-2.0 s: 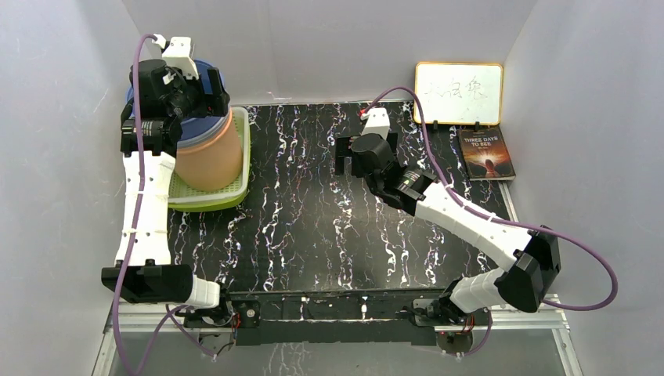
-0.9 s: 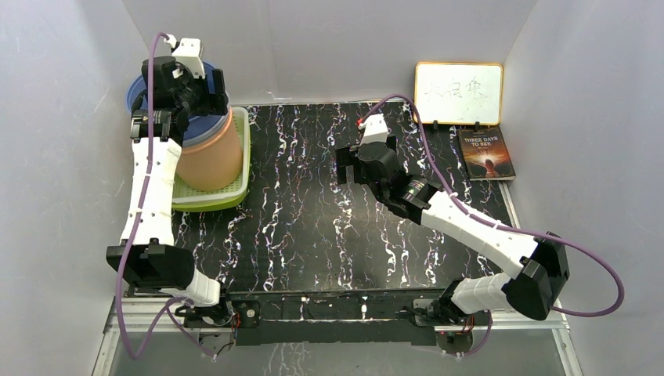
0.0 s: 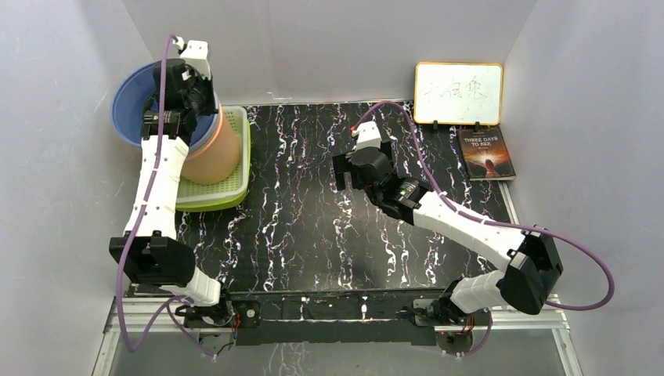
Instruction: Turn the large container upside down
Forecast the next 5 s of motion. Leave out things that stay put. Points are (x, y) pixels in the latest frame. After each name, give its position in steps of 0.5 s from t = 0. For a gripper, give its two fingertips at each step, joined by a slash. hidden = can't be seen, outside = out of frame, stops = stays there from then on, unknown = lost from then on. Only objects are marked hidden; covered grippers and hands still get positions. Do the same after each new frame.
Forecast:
large blue bucket: (170, 114) (162, 110) (149, 103) (173, 116) (170, 91) (158, 72) (158, 65) (175, 53) (223, 57) (284, 80) (290, 101)
gray bucket: (178, 124) (172, 120) (161, 113) (180, 126) (176, 104) (166, 86) (163, 81) hidden hidden hidden hidden
robot's left gripper: (211, 97)/(211, 97) (192, 94)/(193, 94) (176, 71)/(177, 71) (221, 94)/(222, 94) (223, 72)/(224, 72) (221, 52)/(222, 52) (216, 39)/(217, 39) (232, 29)/(233, 29) (292, 41)/(293, 42) (341, 75)/(342, 76) (339, 112)/(340, 113)
robot's right gripper: (340, 170)/(370, 163) (340, 172)/(370, 164) (339, 173)/(369, 165) (338, 174)/(368, 167) (333, 178)/(362, 169) (316, 167)/(344, 160) (324, 169)/(351, 164) (330, 162)/(358, 159) (353, 152)/(380, 154) (381, 144)/(409, 150) (385, 146)/(413, 152)

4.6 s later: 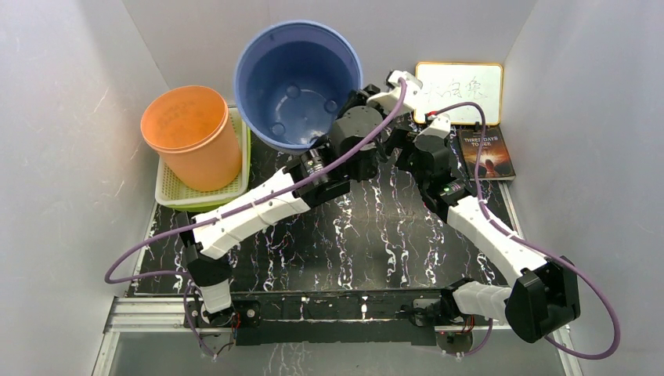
large blue bucket: (299, 86) (287, 106) (277, 124) (280, 123) (283, 123) (282, 106) (277, 72) (268, 69) (290, 106) (315, 172) (298, 207)
gray bucket: hidden hidden (283, 139) (287, 139) (291, 139) (296, 137) (302, 132) stops
robot's left gripper: (354, 91)/(355, 91) (320, 112)/(321, 112) (325, 120)/(326, 121) (329, 121)/(330, 122) (331, 119)/(332, 119) (332, 95)/(333, 96) (316, 60)/(318, 61) (246, 40)/(247, 41) (293, 100)/(294, 100) (322, 162)/(322, 162) (318, 193)/(318, 193)
robot's right gripper: (383, 143)/(411, 150) (385, 147)/(414, 153) (360, 139)/(385, 140) (340, 130)/(358, 134) (330, 130)/(346, 134) (338, 124)/(357, 130) (340, 124)/(361, 130) (343, 124)/(366, 129) (353, 106)/(379, 110) (383, 97)/(412, 105) (384, 101)/(413, 109)

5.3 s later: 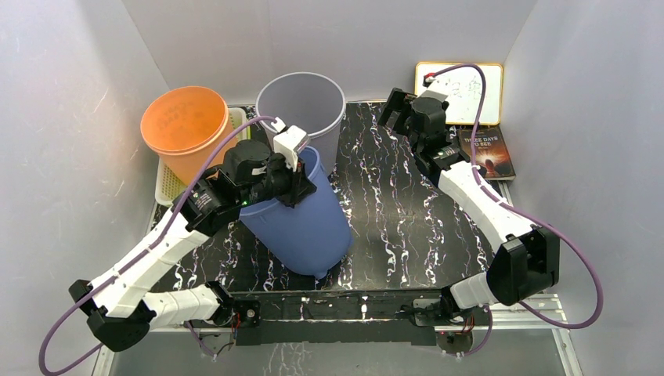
large blue bucket: (299, 211) (310, 199) (304, 198) (304, 197) (306, 197) (305, 197) (302, 196) (307, 195) (372, 221) (398, 228) (384, 222)
robot's left gripper: (314, 184)/(315, 185) (333, 173)/(339, 177) (351, 199)/(364, 210) (335, 177)/(354, 192) (325, 181)/(338, 191) (334, 188)/(347, 202) (339, 198)/(351, 210) (341, 208)/(341, 208) (376, 209)/(377, 210) (396, 212)/(397, 213) (354, 197)/(354, 197)
robot's right gripper: (384, 107)/(413, 114) (386, 112)/(417, 119) (390, 114)/(421, 120) (391, 116)/(422, 122) (393, 120)/(424, 126) (395, 125)/(426, 131) (396, 129)/(427, 135) (400, 128)/(431, 135) (424, 105)/(453, 118) (430, 108)/(458, 122) (427, 112)/(455, 125)

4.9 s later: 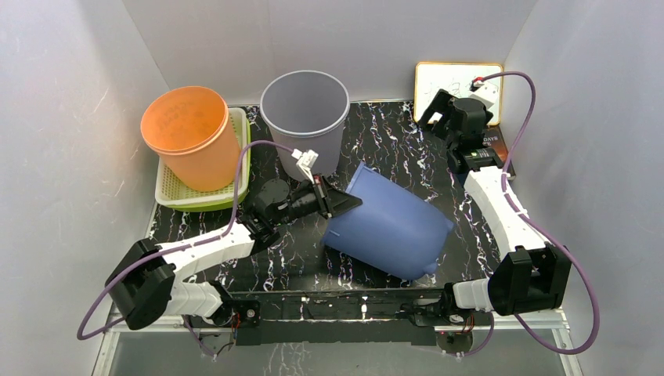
large blue bucket: (386, 223) (375, 217) (380, 205) (364, 202) (354, 201) (350, 198) (354, 212) (355, 191) (331, 172) (307, 177) (299, 179)
gray bucket: (305, 125) (305, 125) (305, 125) (305, 125) (304, 122) (303, 119) (302, 118) (302, 118) (293, 111) stops
robot's left gripper: (360, 198)/(361, 198) (342, 196)/(342, 196) (360, 177)/(360, 177) (325, 192)/(325, 192) (311, 198)/(311, 198) (306, 193)/(306, 192) (301, 203)/(301, 200) (300, 207)/(300, 206) (297, 215)/(297, 215) (291, 232)/(295, 227) (280, 237)/(289, 228)
robot's right gripper: (427, 110)/(455, 124) (425, 116)/(453, 128) (427, 116)/(455, 129) (425, 119)/(452, 132) (422, 120)/(449, 133) (420, 125)/(447, 137) (418, 125)/(444, 137) stops

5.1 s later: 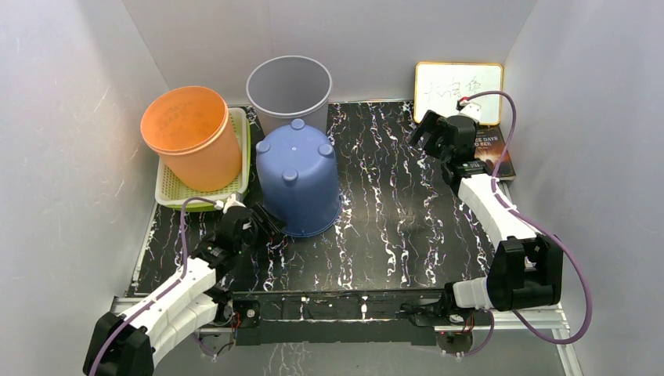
large blue bucket: (298, 179) (298, 179) (301, 184) (307, 194) (325, 208) stops
gray bucket: (290, 108) (290, 108) (290, 111) (290, 115) (322, 111) (328, 108) (340, 115) (345, 115) (348, 112) (349, 107) (343, 99)
robot's left gripper: (274, 233)/(285, 224) (266, 239)/(280, 231) (267, 238)/(281, 232) (268, 238)/(281, 232) (267, 244)/(281, 237) (266, 245)/(280, 238) (267, 246)/(281, 240) stops
robot's right gripper: (414, 132)/(440, 143) (362, 96)/(387, 101) (313, 88)/(333, 93) (330, 93)/(331, 94) (371, 113)/(372, 114) (369, 125)/(377, 131) (378, 145)/(391, 152) (394, 126)/(408, 132) (369, 115)/(381, 118) (363, 117)/(364, 117) (352, 104)/(351, 104)

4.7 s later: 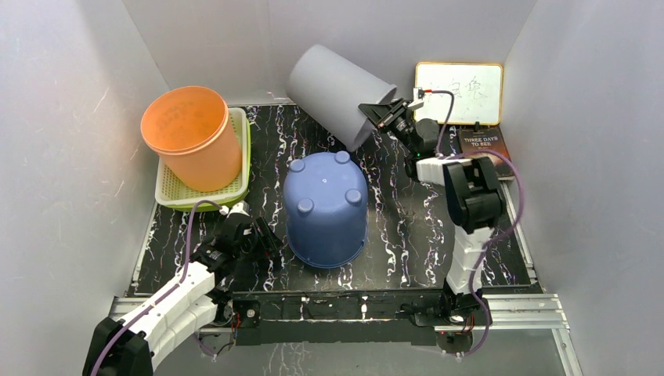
gray bucket: (340, 97) (346, 102) (351, 107) (359, 113) (369, 119) (370, 118) (363, 100) (361, 94) stops
robot's left gripper: (267, 249)/(281, 243) (265, 251)/(279, 245) (266, 251)/(280, 244) (267, 249)/(281, 243) (268, 249)/(282, 243) (269, 249)/(283, 242) (269, 249)/(283, 242) (269, 248)/(283, 242) (273, 241)/(287, 236) (269, 240)/(286, 235) (260, 236)/(283, 230)
robot's right gripper: (360, 105)/(360, 105) (353, 111)/(353, 112) (376, 133)/(376, 134) (389, 154)/(389, 158) (399, 154)/(402, 159) (391, 162)/(397, 168) (371, 140)/(377, 145) (372, 131)/(378, 136) (400, 138)/(408, 142) (380, 200)/(398, 206) (373, 244)/(401, 250)

